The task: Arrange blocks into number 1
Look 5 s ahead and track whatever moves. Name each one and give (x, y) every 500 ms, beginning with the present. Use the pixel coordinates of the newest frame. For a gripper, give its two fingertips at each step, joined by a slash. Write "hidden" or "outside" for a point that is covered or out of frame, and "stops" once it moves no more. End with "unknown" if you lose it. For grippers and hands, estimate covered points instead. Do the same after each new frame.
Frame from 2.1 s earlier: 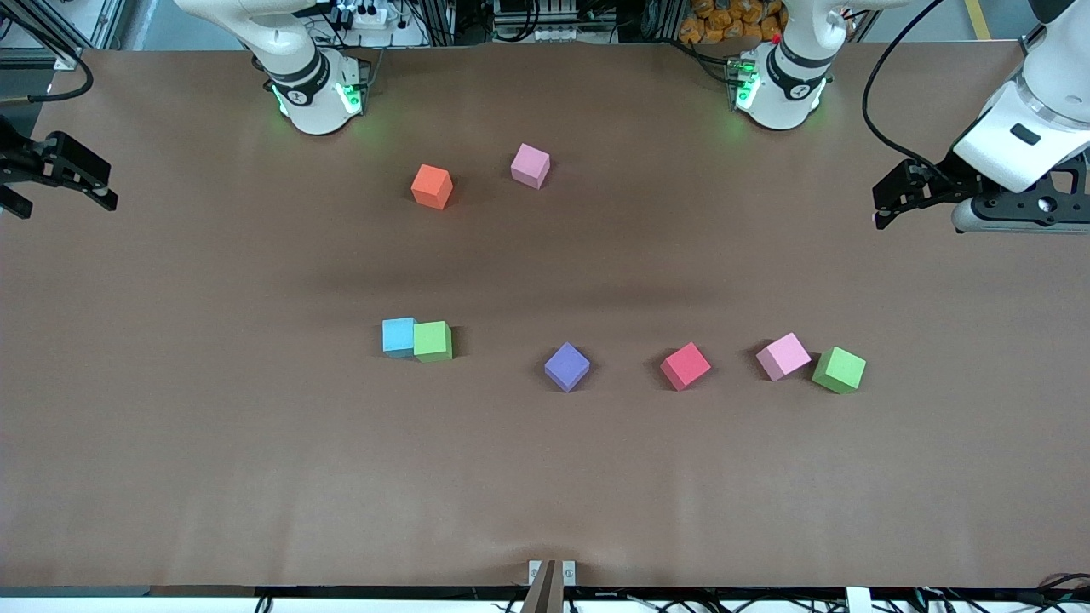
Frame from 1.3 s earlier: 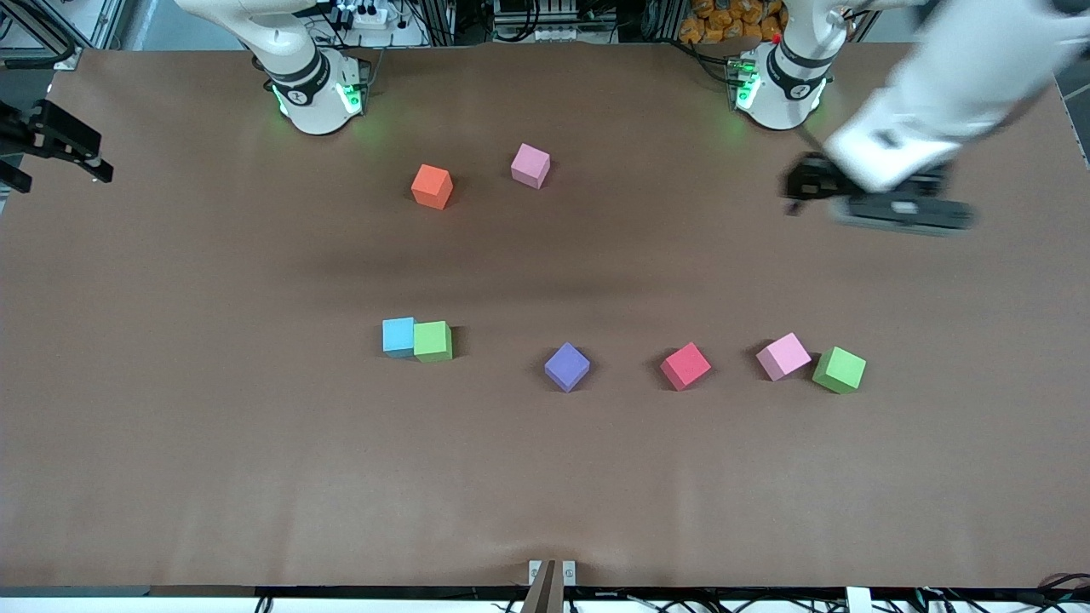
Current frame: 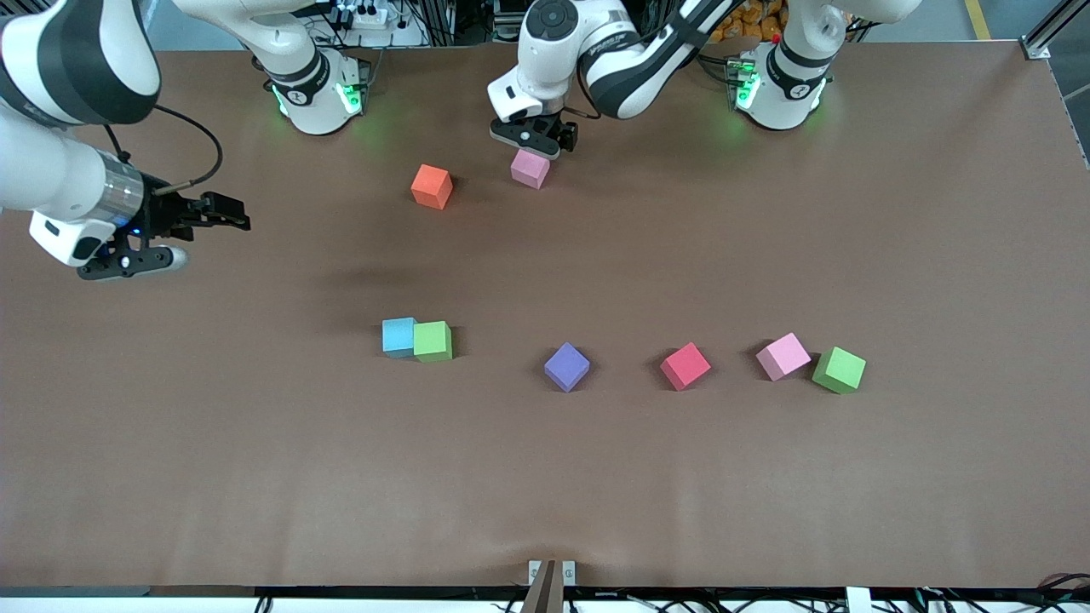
pink block: (531, 165) (531, 165) (531, 166) (532, 170) (535, 177) (539, 182) stops
robot's left gripper: (514, 135)/(554, 151) (513, 145)/(552, 160) (509, 150)/(548, 165) (516, 157)/(548, 168) (518, 177)/(545, 180) (522, 181)/(548, 180) (526, 180)/(557, 180) (525, 175)/(569, 172) (588, 235)/(638, 230) (691, 321)/(743, 315) (687, 364)/(735, 355)
robot's right gripper: (194, 233)/(246, 224) (211, 254)/(262, 248) (267, 310)/(317, 303) (270, 335)/(315, 306) (317, 374)/(346, 331) (367, 372)/(383, 327) (382, 363)/(393, 319) (384, 361)/(395, 318) (390, 360)/(400, 320) (389, 351)/(398, 323) (393, 291)/(414, 266)

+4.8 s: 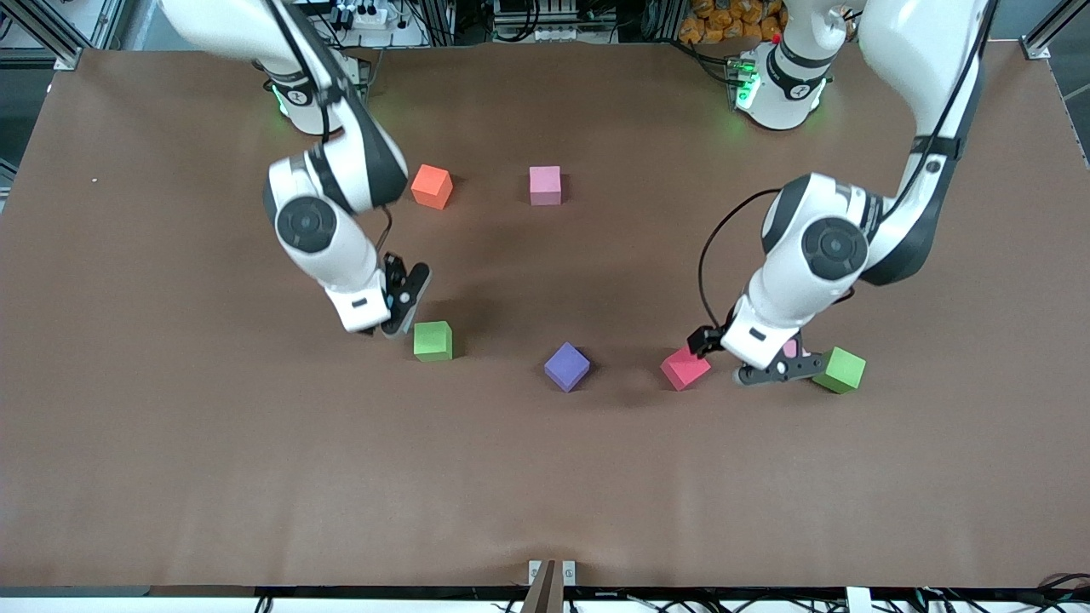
blue block: hidden hidden (494, 233) (520, 227) (540, 220) (546, 215) stops
robot's left gripper: (699, 354)/(749, 346) (677, 367)/(724, 357) (688, 369)/(733, 358) (685, 367)/(730, 359) (681, 367)/(727, 360) (676, 365)/(721, 358) (674, 367)/(718, 355) (672, 373)/(714, 358) (668, 379)/(709, 363) (669, 376)/(702, 364) (618, 343)/(646, 340)
robot's right gripper: (381, 324)/(397, 296) (436, 245)/(463, 230) (477, 237)/(506, 232) (509, 235)/(536, 232) (523, 220)/(549, 218) (530, 215)/(556, 214) (533, 210)/(559, 211) (533, 206)/(560, 208) (510, 239)/(553, 243) (424, 307)/(472, 308) (400, 340)/(447, 337)

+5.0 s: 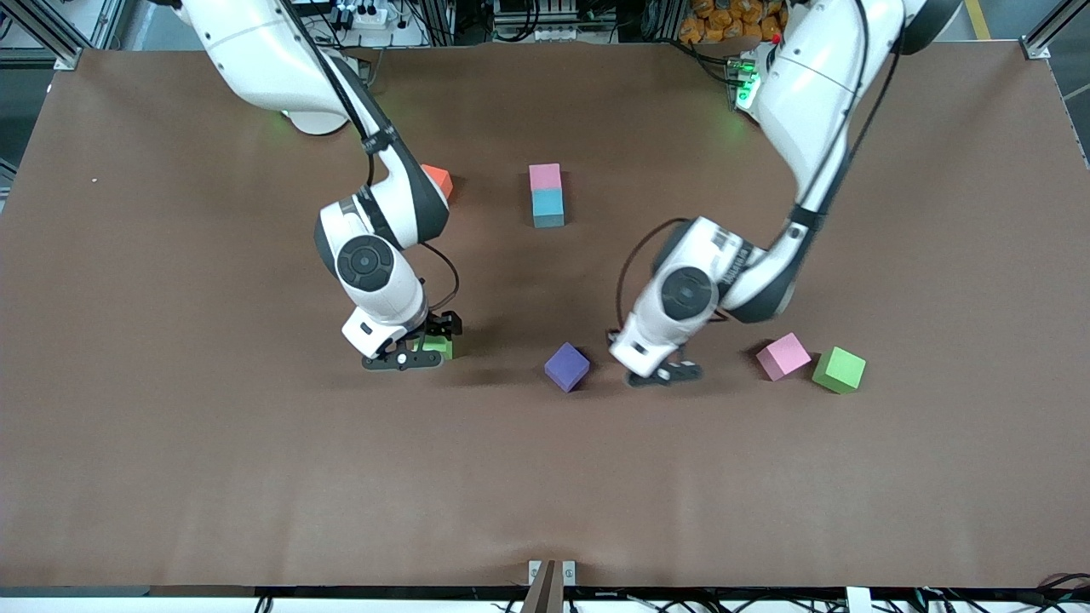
green block: (433, 341) (433, 341) (433, 341) (433, 341) (435, 342) (450, 333) (474, 317) (501, 297) (538, 269) (553, 262) (552, 261)
robot's left gripper: (619, 344)/(648, 341) (579, 289)/(605, 291) (549, 257)/(574, 261) (538, 245)/(562, 247) (534, 238)/(559, 239) (531, 234)/(564, 235) (529, 240)/(573, 241) (589, 284)/(637, 276) (693, 339)/(741, 331) (720, 337)/(769, 332) (768, 355)/(816, 348)
robot's right gripper: (400, 339)/(447, 337) (411, 342)/(455, 339) (417, 344)/(446, 342) (416, 346)/(446, 344) (417, 346)/(447, 344) (429, 347)/(458, 346) (432, 340)/(462, 340) (486, 301)/(515, 301) (528, 270)/(556, 269) (535, 266)/(563, 264) (534, 262)/(562, 261)

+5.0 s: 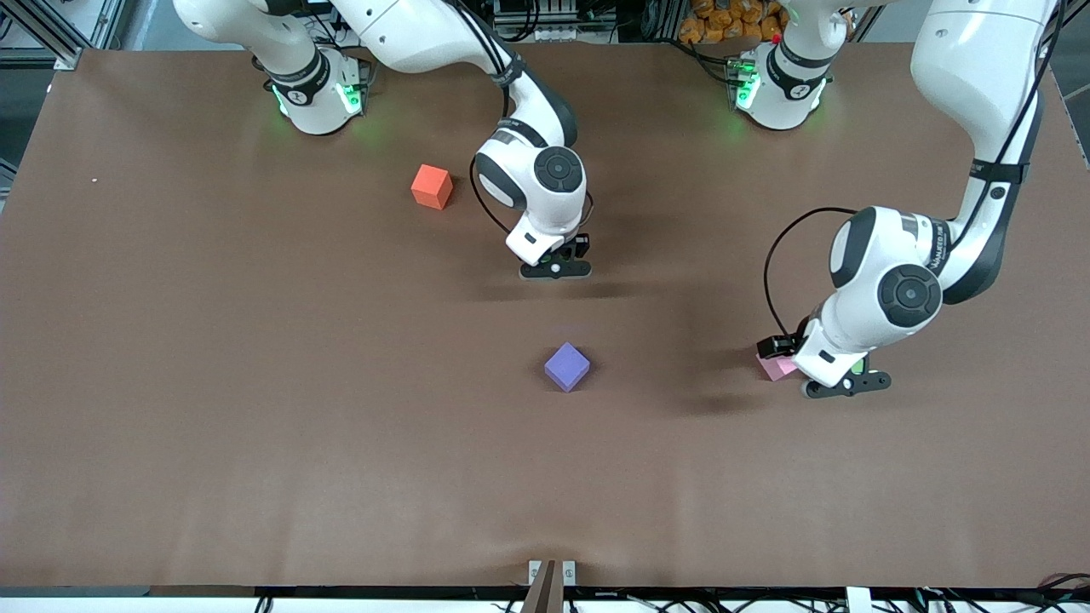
pink block: (783, 356) (783, 356) (783, 356) (781, 355) (756, 351) (732, 347) hidden hidden hidden hidden hidden
robot's left gripper: (768, 355)/(816, 348) (775, 369)/(820, 360) (775, 369)/(819, 358) (769, 369)/(810, 357) (766, 366)/(794, 361) (715, 355)/(745, 355) (633, 319)/(663, 322) (571, 301)/(600, 302) (549, 301)/(577, 302) (539, 292)/(567, 294) (537, 289)/(564, 291)
robot's right gripper: (534, 262)/(562, 261) (527, 260)/(569, 261) (487, 295)/(533, 303) (372, 346)/(421, 353) (245, 355)/(299, 354) (162, 309)/(222, 299) (99, 274)/(167, 265) (67, 247)/(141, 233) (68, 242)/(142, 230) (63, 247)/(137, 237) (66, 254)/(139, 243)

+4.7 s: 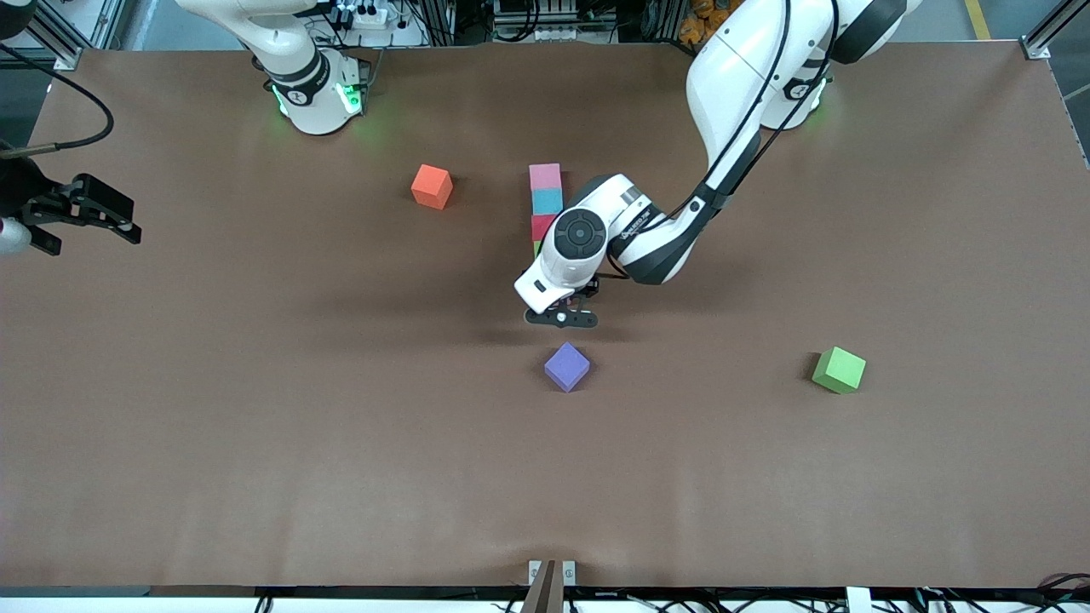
robot's left gripper: (539, 292)/(567, 294) (532, 286)/(565, 289) (523, 286)/(566, 291) (558, 318)/(611, 318) (723, 295)/(788, 294) (864, 245)/(938, 251) (902, 228)/(978, 235) (899, 227)/(975, 232) (897, 226)/(973, 231) (898, 222)/(974, 224) (898, 216)/(973, 217)

